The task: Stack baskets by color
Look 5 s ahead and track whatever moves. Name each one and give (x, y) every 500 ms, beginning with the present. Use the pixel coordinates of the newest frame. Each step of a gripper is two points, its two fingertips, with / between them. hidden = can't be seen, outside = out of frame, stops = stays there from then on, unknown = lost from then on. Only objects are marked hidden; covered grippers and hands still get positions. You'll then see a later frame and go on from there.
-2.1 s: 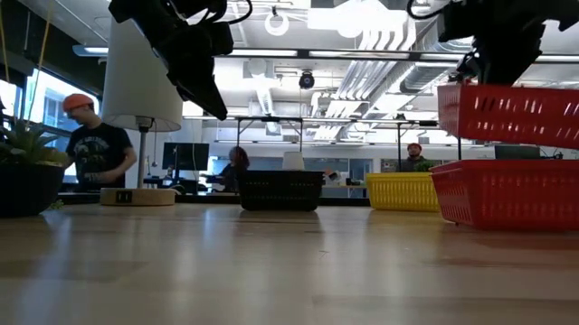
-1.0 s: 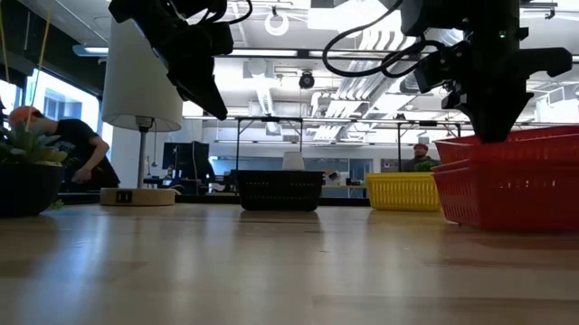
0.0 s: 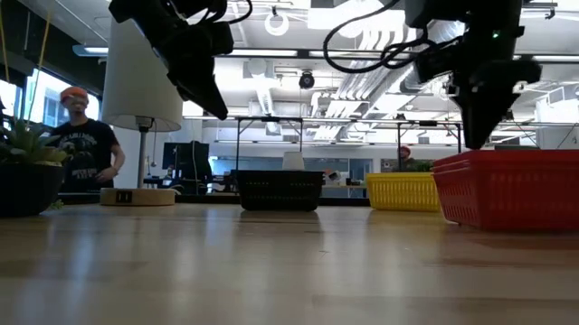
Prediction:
right gripper: (475, 149)/(470, 147) (448, 155)/(444, 152) (421, 160)/(418, 158) (429, 169)/(425, 167) (443, 176)/(437, 176) (440, 174)/(435, 172) (442, 154)/(438, 152) (462, 109)/(458, 107) (518, 96)/(513, 93) (563, 117)/(559, 114) (577, 160)/(577, 154)

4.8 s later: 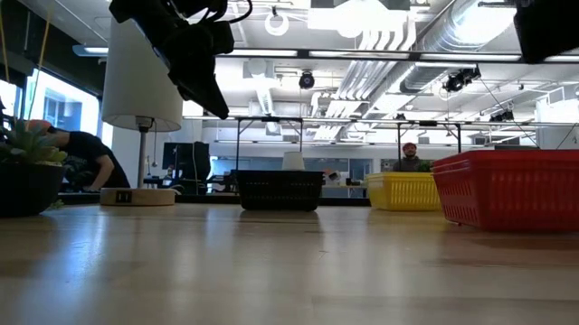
red plastic basket: (511, 185) (502, 186) (493, 186) (471, 187) (454, 188) stops
red plastic basket: (511, 194) (502, 194) (493, 194) (471, 194) (454, 193) stops
left gripper: (223, 118)/(227, 114) (223, 118)/(227, 114) (223, 118)/(227, 114) (223, 118)/(227, 114) (223, 119)/(226, 115) (219, 116)/(222, 111) (215, 113)/(219, 108) (192, 96)/(191, 86) (167, 89)/(162, 76) (159, 94)/(151, 82) (154, 98)/(145, 86)
right gripper: (577, 144)/(577, 140) (577, 184)/(575, 176) (539, 178)/(533, 172) (497, 177)/(486, 171) (468, 176)/(457, 171) (441, 108)/(436, 100) (415, 41)/(416, 29) (419, 37)/(421, 26) (431, 49)/(435, 37) (454, 35)/(463, 22) (468, 35)/(479, 22)

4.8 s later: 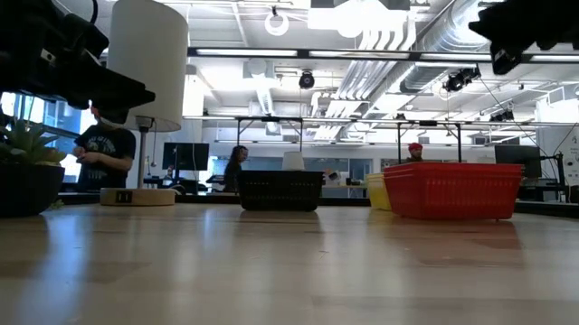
right gripper: (469, 26)/(479, 13) (467, 48)/(477, 35) (466, 70)/(475, 57) (466, 76)/(475, 63) stops

